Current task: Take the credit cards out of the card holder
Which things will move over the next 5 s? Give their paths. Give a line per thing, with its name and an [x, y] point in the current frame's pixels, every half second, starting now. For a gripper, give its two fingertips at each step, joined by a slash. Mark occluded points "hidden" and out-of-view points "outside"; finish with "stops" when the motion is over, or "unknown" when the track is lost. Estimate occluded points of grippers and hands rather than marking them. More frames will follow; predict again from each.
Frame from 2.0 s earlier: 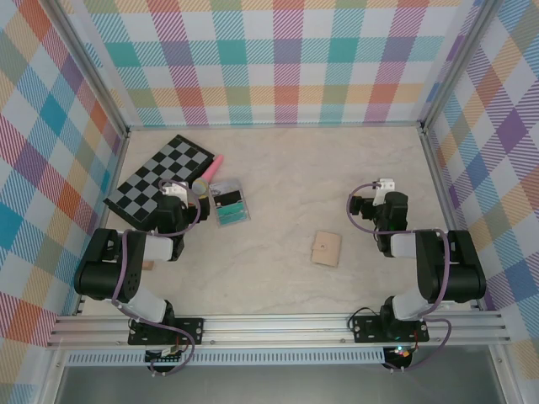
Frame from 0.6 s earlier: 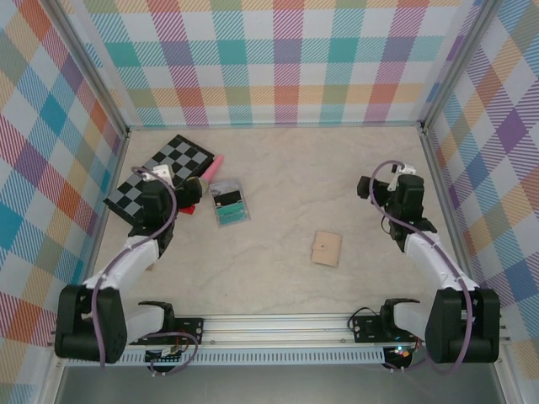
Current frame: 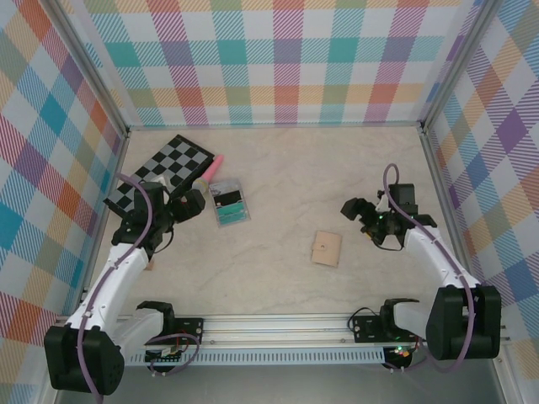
tan card holder: [327, 248] [327, 248] [318, 247] [303, 240] [307, 240] [304, 246] [291, 254] stops
left gripper: [185, 221]/[202, 202] [183, 221]/[200, 202] [183, 221]/[200, 202] [183, 222]/[201, 202] [186, 222]/[203, 204] [188, 224]/[205, 205] [197, 230]/[216, 212] [232, 247]/[253, 231] [264, 260]/[280, 247] [269, 261]/[284, 248] [269, 261]/[282, 249]
right gripper: [344, 215]/[367, 237] [327, 241]/[351, 258] [304, 253]/[326, 263] [282, 238]/[308, 248] [292, 218]/[323, 225] [291, 233]/[325, 240] [285, 242]/[315, 250] [291, 242]/[314, 247] [295, 248]/[312, 252] stops

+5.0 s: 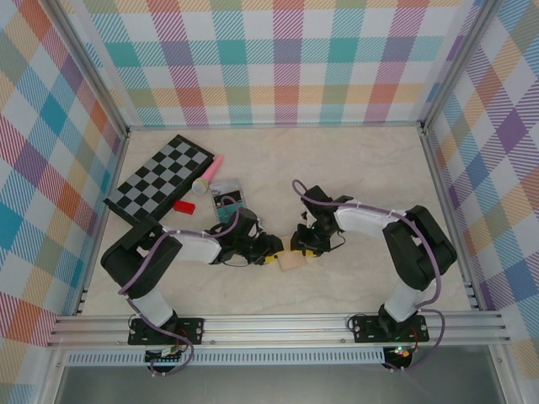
tan card holder: [291, 252] [291, 247] [291, 242] [290, 243] [289, 244] [287, 246] [285, 248] [283, 241] [272, 239] [278, 239] [281, 238]
left gripper: [269, 261]/[282, 249] [274, 257]/[281, 249] [280, 247]/[284, 243] [280, 247]/[283, 243] [273, 247]/[281, 242] [262, 247]/[277, 240] [250, 247]/[273, 237] [233, 243]/[254, 232] [225, 249]/[245, 238] [232, 251]/[253, 240] [251, 250]/[268, 240]
right gripper: [295, 250]/[309, 254] [295, 248]/[308, 252] [286, 238]/[290, 244] [285, 238]/[290, 245] [286, 239]/[291, 245] [289, 240]/[294, 245] [292, 241]/[296, 245] [290, 234]/[293, 237] [270, 236]/[275, 239] [291, 231]/[296, 235] [300, 234]/[304, 238]

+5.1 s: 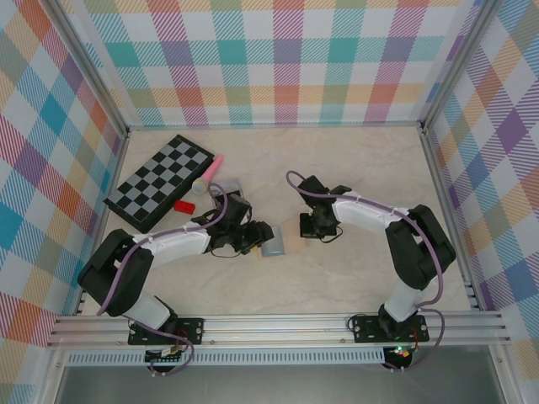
tan card holder: [282, 237] [277, 238] [272, 239] stops
left gripper: [255, 250]/[270, 240] [260, 248]/[273, 239] [264, 246]/[276, 238] [268, 249]/[282, 240] [269, 250]/[281, 241] [266, 248]/[274, 243] [247, 245]/[257, 239] [246, 248]/[258, 241] [246, 250]/[258, 242] [251, 249]/[263, 242] [260, 247]/[272, 241]
right gripper: [302, 235]/[306, 238] [298, 237]/[302, 240] [295, 238]/[299, 241] [294, 235]/[298, 238] [291, 234]/[296, 237] [284, 242]/[289, 244] [284, 243]/[290, 246] [284, 243]/[290, 246] [284, 243]/[290, 246] [286, 242]/[291, 244] [289, 239]/[295, 241]

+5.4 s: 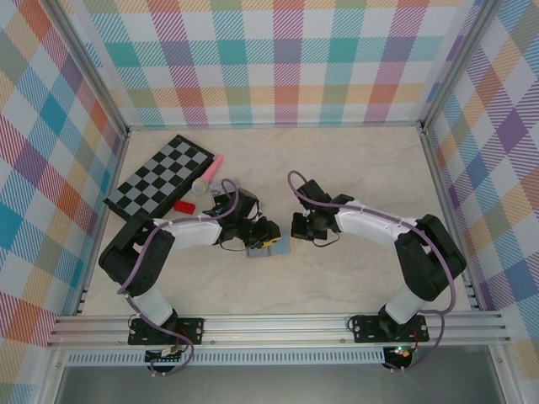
left gripper: [268, 245]/[279, 240] [248, 246]/[260, 241] [243, 250]/[253, 245] [243, 253]/[250, 249] [243, 253]/[249, 249] [243, 253]/[249, 249] [243, 253]/[249, 249] [243, 248]/[251, 244] [245, 247]/[255, 243] [246, 250]/[255, 245] [246, 248]/[259, 240]
right gripper: [292, 237]/[297, 239] [282, 241]/[288, 244] [276, 241]/[283, 243] [269, 239]/[279, 242] [266, 241]/[276, 243] [266, 240]/[275, 242] [269, 240]/[274, 242] [270, 239]/[274, 241] [270, 240]/[276, 241] [269, 240]/[276, 242] [274, 237]/[277, 239]

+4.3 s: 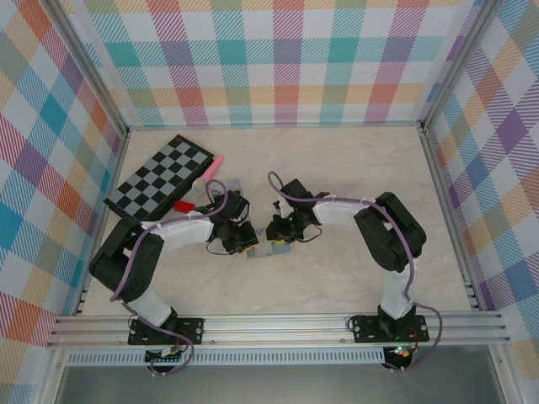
white credit card: [263, 241] [263, 240] [274, 233] [276, 211] [277, 190] [277, 187] [267, 189] [250, 186] [233, 183] [226, 184] [225, 187]
left gripper: [246, 250]/[255, 245] [247, 250]/[257, 244] [245, 244]/[264, 231] [252, 224]/[270, 206] [259, 205]/[276, 182] [269, 194]/[276, 184] [266, 189]/[267, 185] [248, 189]/[249, 185] [230, 188]/[230, 184] [223, 189]/[223, 185] [224, 189]/[224, 184]
right gripper: [269, 241]/[278, 242] [270, 239]/[274, 241] [281, 230]/[283, 233] [282, 209]/[284, 212] [284, 189]/[285, 192] [285, 186]/[286, 190] [295, 180]/[313, 198] [305, 183]/[323, 199] [314, 187]/[333, 201] stops

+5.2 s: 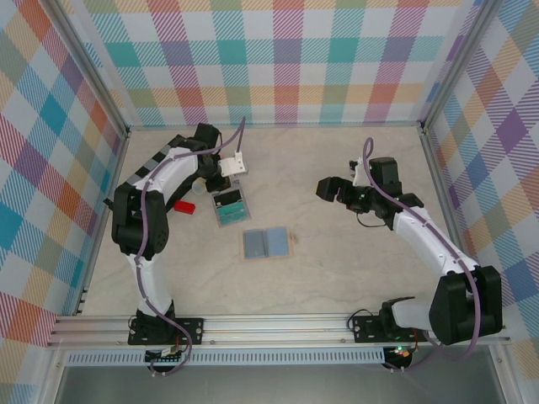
left gripper: [225, 189]/[225, 183] [221, 179]/[227, 172] [214, 203]/[224, 191] [194, 220]/[209, 204] [196, 236]/[214, 221] [204, 241]/[220, 227] [226, 247]/[238, 237] [245, 243]/[255, 237] [248, 244]/[257, 237] [249, 245]/[260, 237] [260, 244]/[273, 237]
right gripper: [318, 188]/[336, 201] [318, 188]/[336, 201] [289, 209]/[306, 218] [250, 247]/[273, 244] [250, 251]/[275, 246] [256, 250]/[277, 246] [262, 247]/[279, 246] [264, 247]/[278, 246] [264, 248]/[275, 248] [267, 238]/[275, 242] [279, 231]/[288, 236]

